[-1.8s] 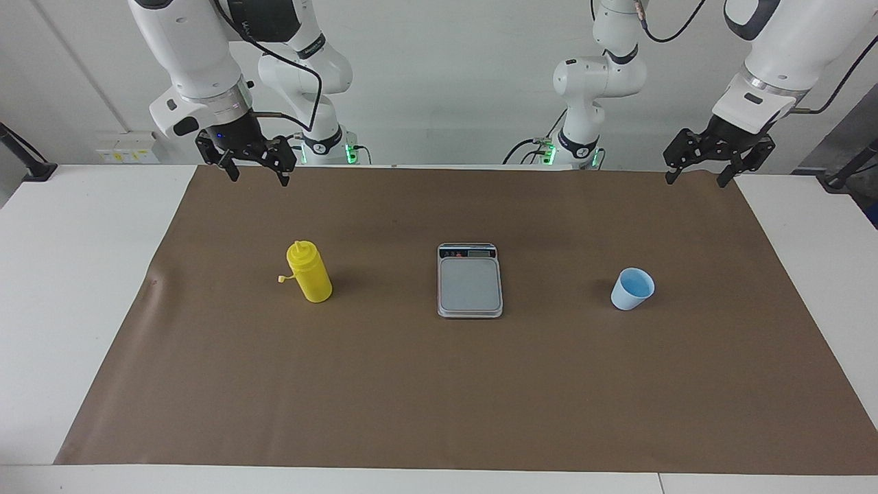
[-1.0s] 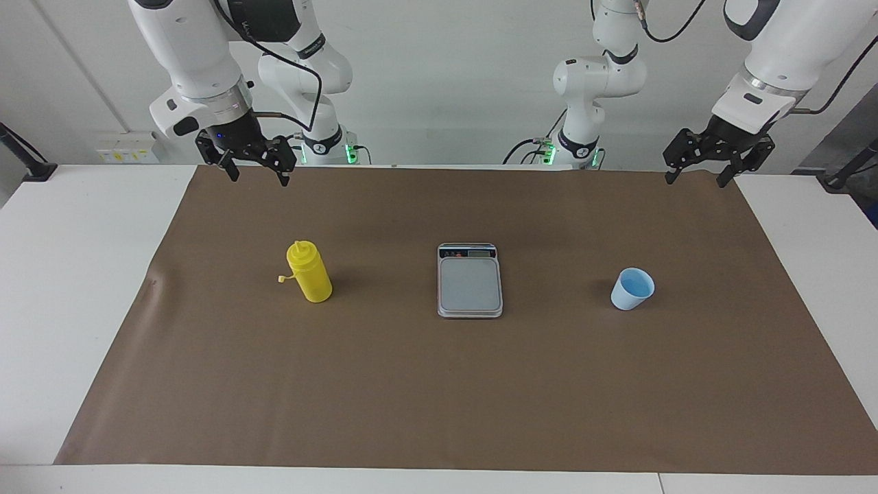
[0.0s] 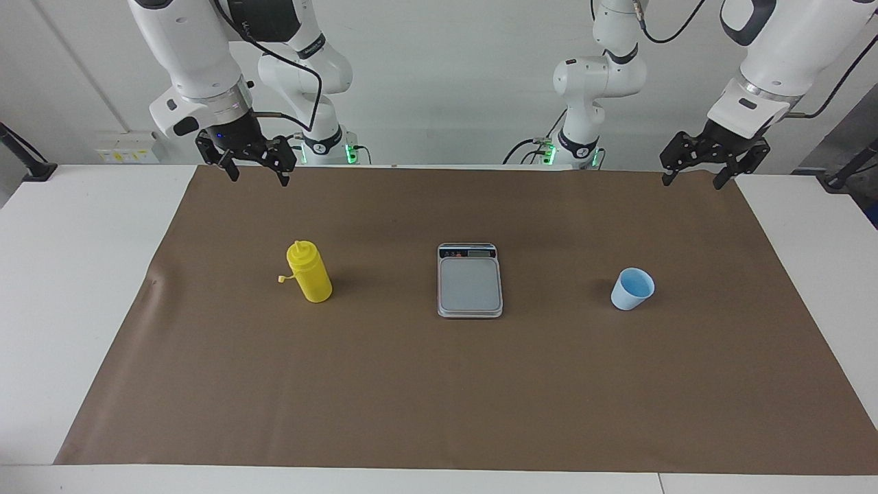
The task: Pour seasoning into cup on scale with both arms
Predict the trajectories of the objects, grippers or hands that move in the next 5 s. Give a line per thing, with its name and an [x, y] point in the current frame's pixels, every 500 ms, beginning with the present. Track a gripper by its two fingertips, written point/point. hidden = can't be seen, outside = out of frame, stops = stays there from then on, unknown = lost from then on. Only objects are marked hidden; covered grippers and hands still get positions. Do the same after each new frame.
light blue cup: [632, 288] [632, 288] [632, 288] [632, 288] [632, 288] [632, 288] [637, 294] [642, 292] [599, 285] [532, 274] [491, 271]
robot's left gripper: [670, 182]/[717, 184] [663, 208]/[708, 209] [651, 262]/[691, 258] [653, 284]/[689, 278] [640, 296]/[674, 290] [639, 296]/[671, 290] [648, 296]/[656, 294] [662, 293]/[664, 293] [616, 287]/[618, 287] [535, 270]/[536, 270] [503, 271]/[505, 271]

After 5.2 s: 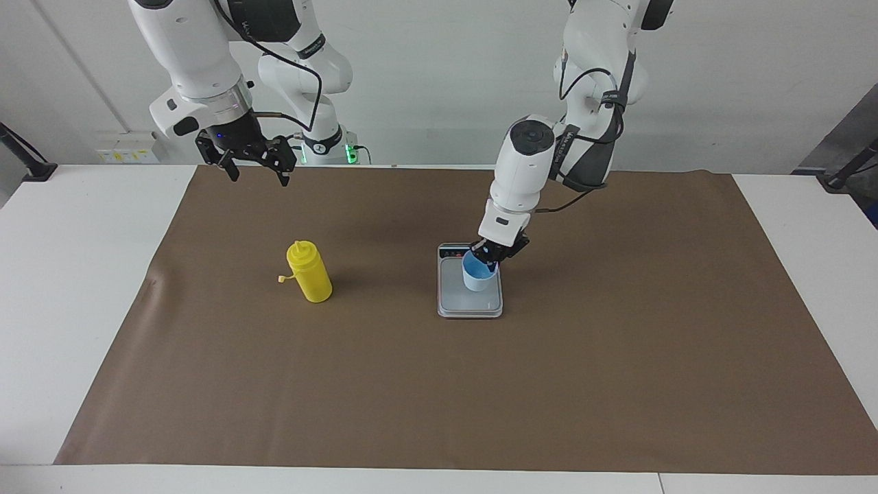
robot's left gripper: [492, 270]/[494, 270] [489, 278]/[491, 277] [489, 280]/[491, 279] [482, 281]/[503, 274] [535, 267]/[574, 259] [600, 256]/[643, 252] [640, 244]/[685, 244] [661, 223]/[708, 223] [674, 203]/[722, 203] [677, 189]/[725, 190] [672, 185]/[720, 186]
robot's right gripper: [237, 178]/[283, 182] [237, 178]/[283, 182] [237, 178]/[283, 182] [237, 178]/[283, 182] [237, 178]/[284, 182] [226, 189]/[273, 180] [234, 223]/[271, 197] [247, 250]/[276, 218] [264, 264]/[289, 232] [278, 278]/[300, 246] [302, 286]/[321, 253]

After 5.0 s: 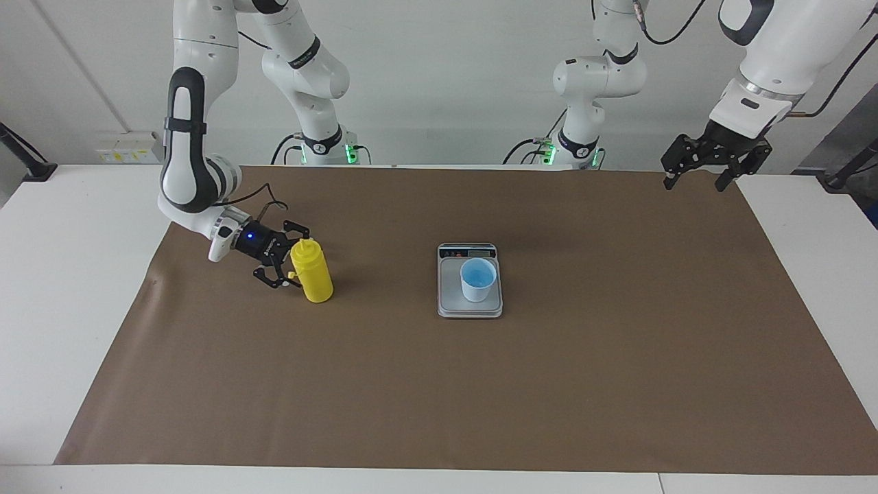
yellow squeeze bottle: [311, 270] [314, 272] [313, 274] [312, 277] [314, 276] [332, 257] [357, 261] [379, 265] [399, 274] [416, 276] [417, 282]
robot's right gripper: [302, 286]/[321, 253] [307, 288]/[326, 255] [309, 296]/[329, 262] [315, 295]/[332, 268] [324, 291]/[335, 273] [342, 273]/[352, 256] [366, 279]/[376, 263] [387, 283]/[394, 270] [401, 295]/[404, 282] [423, 295]/[420, 284] [418, 301]/[412, 291]

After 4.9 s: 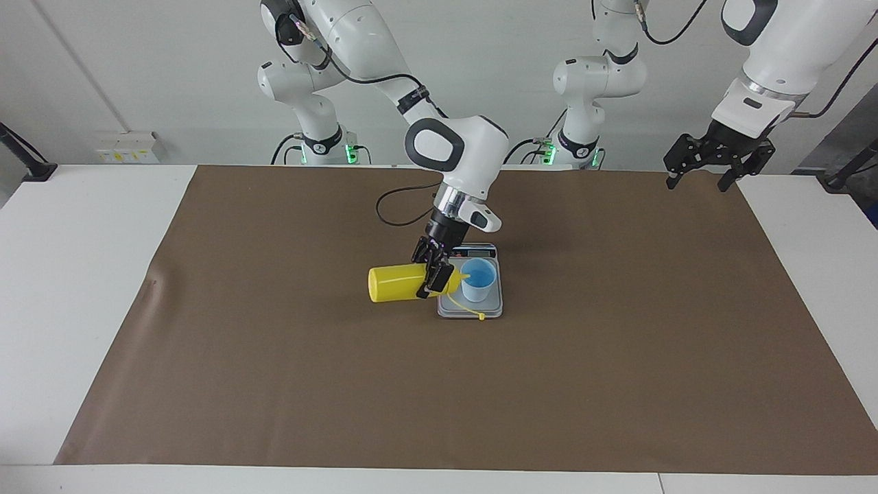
yellow squeeze bottle: [417, 281] [417, 283] [417, 283] [419, 283] [420, 282] [403, 274] [385, 267] [353, 263] [303, 262] [299, 262] [311, 264]
robot's right gripper: [420, 301]/[414, 291] [420, 301]/[413, 291] [421, 302]/[414, 292] [424, 302]/[416, 292] [429, 303]/[421, 293] [407, 301]/[405, 290] [390, 287]/[394, 274] [360, 284]/[369, 268] [309, 278]/[319, 260] [309, 279]/[320, 262] [322, 278]/[332, 261]

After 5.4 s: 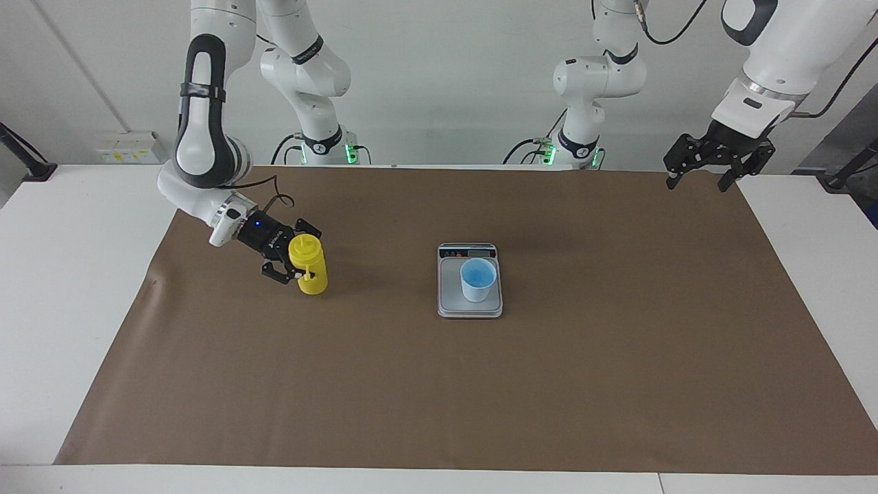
robot's right gripper: [317, 279]/[328, 263] [310, 283]/[320, 268] [297, 288]/[318, 258] [279, 282]/[297, 253] [242, 284]/[261, 255] [240, 272]/[266, 241] [252, 240]/[288, 213] [265, 207]/[312, 196] [248, 194]/[300, 189] [238, 174]/[288, 175] [236, 172]/[285, 175]

